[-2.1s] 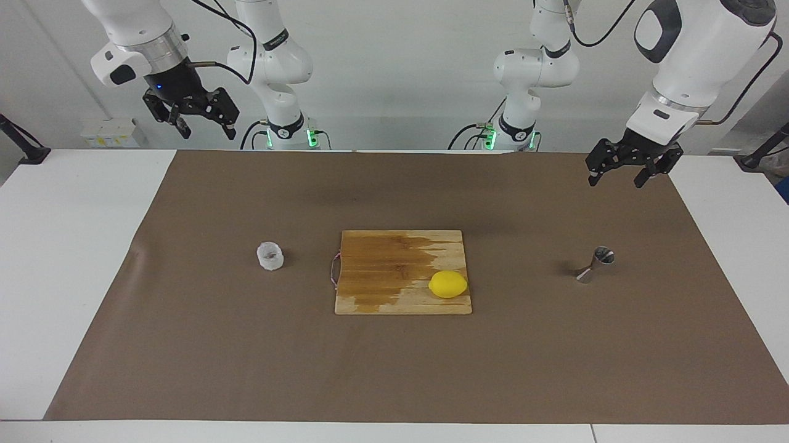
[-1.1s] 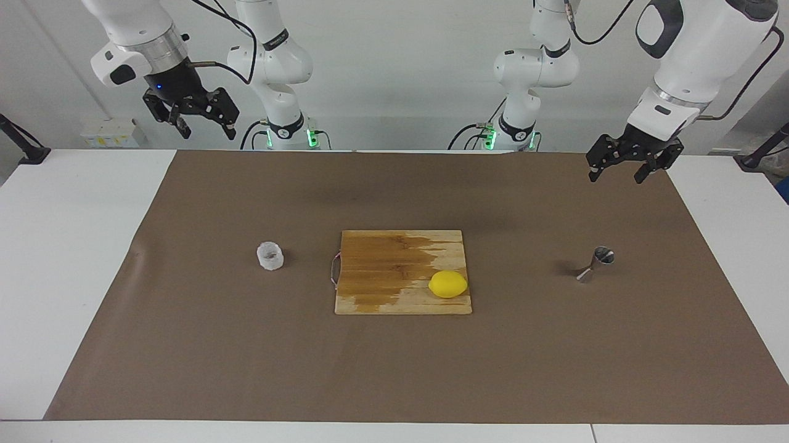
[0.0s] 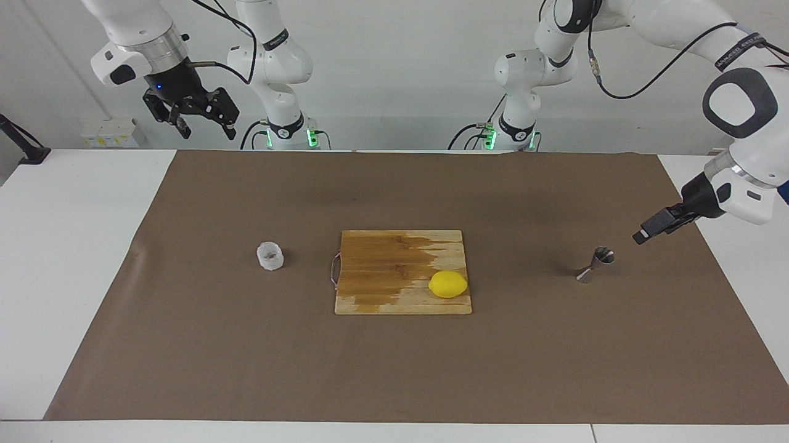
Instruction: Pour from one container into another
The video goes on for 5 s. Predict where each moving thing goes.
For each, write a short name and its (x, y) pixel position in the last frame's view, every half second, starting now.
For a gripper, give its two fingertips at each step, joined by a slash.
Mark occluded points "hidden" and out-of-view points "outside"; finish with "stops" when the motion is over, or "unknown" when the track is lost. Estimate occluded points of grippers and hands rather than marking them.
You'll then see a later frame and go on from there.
metal jigger: (595, 263) (595, 263) (595, 263) (595, 263) (595, 263) (595, 263) (595, 263) (595, 263) (597, 263) (601, 263) (579, 259)
robot's left gripper: (641, 240)/(666, 230) (669, 270)/(666, 245) (689, 295)/(666, 262) (669, 305)/(644, 274) (645, 303)/(625, 271) (622, 288)/(606, 257) (602, 279)/(587, 250) (599, 279)/(583, 249) (593, 276)/(585, 262) (604, 272)/(599, 265) (584, 269)/(579, 262)

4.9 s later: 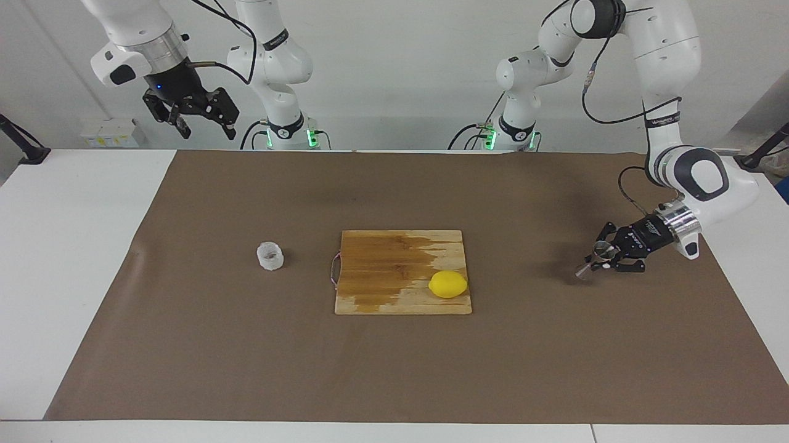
metal jigger: (593, 260) (521, 256) (461, 252) (422, 251) (409, 251) stops
robot's left gripper: (593, 269)/(588, 262) (517, 265)/(514, 257) (452, 257)/(450, 249) (421, 260)/(418, 253) (404, 259)/(401, 252) (408, 261)/(404, 254) (418, 269)/(403, 242) (423, 268)/(412, 242) (458, 274)/(450, 252) (492, 268)/(500, 251) (560, 251)/(584, 238)
robot's right gripper: (189, 135)/(232, 136) (189, 135)/(232, 136) (189, 135)/(232, 136) (189, 135)/(232, 136) (189, 135)/(232, 136) (189, 135)/(232, 136) (189, 135)/(232, 136) (189, 135)/(232, 136) (190, 135)/(232, 136) (190, 127)/(233, 124) (176, 164)/(217, 145)

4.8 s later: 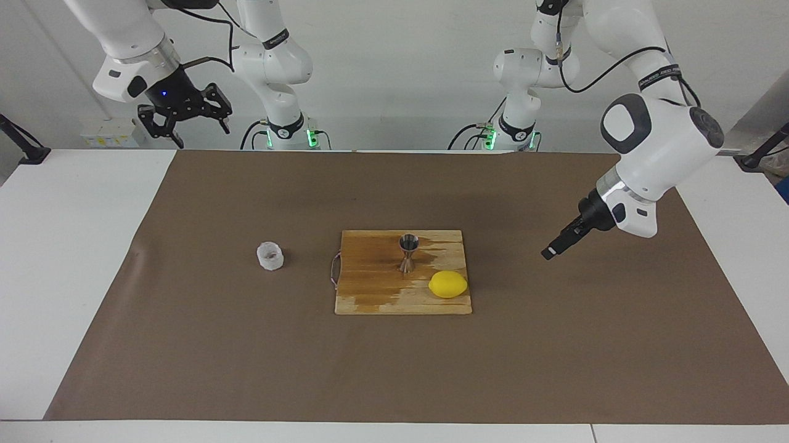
small white cup: (270, 256) (270, 256) (270, 256) (270, 256) (270, 256) (270, 256) (273, 255) (300, 256) (364, 237) (393, 229) (384, 229)
robot's left gripper: (546, 256)/(563, 240) (572, 235)/(606, 230) (616, 193)/(656, 192) (617, 179)/(657, 178) stops
robot's right gripper: (184, 144)/(227, 131) (179, 190)/(210, 163) (209, 236)/(225, 204) (239, 259)/(252, 229) (260, 273)/(273, 244) (276, 273)/(287, 245) (286, 268)/(291, 256) (317, 272)/(320, 263) (390, 254)/(393, 246) (399, 250)/(401, 243) (386, 251)/(386, 245)

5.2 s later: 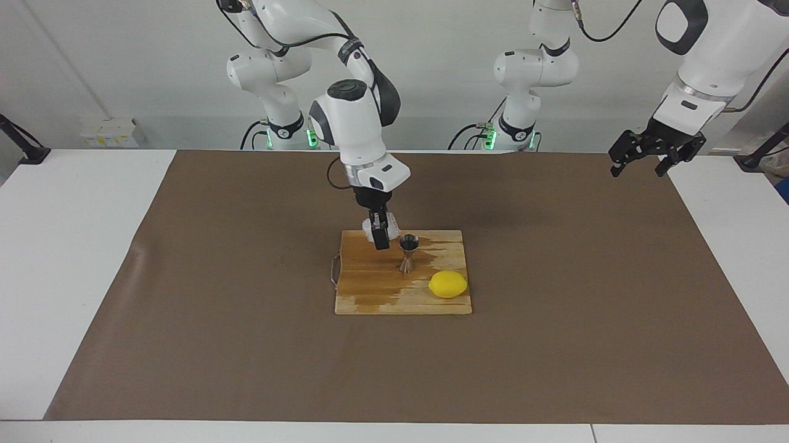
small white cup: (381, 228) (383, 226) (386, 225) (390, 221) (392, 219) (386, 220) (358, 231) (313, 239) (278, 242) (275, 249) (276, 259)
robot's right gripper: (387, 248)/(387, 242) (389, 246)/(387, 240) (391, 244)/(388, 239) (396, 241)/(393, 236) (397, 240)/(394, 235) (390, 240)/(390, 234) (362, 252)/(365, 245) (320, 262)/(324, 254) (289, 260)/(293, 253) (289, 265)/(293, 258) (288, 275)/(293, 266)

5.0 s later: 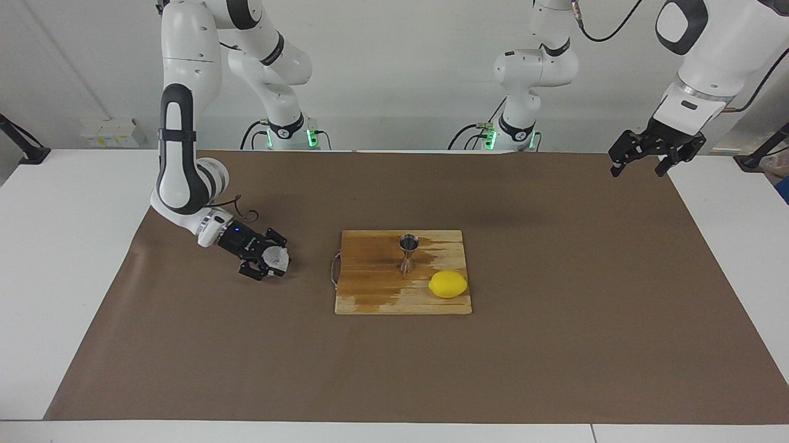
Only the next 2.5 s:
robot's right gripper: (287, 276)/(293, 265) (274, 280)/(289, 254) (255, 264)/(268, 236) (241, 257)/(262, 228) (238, 251)/(267, 228) (260, 227)/(297, 217)

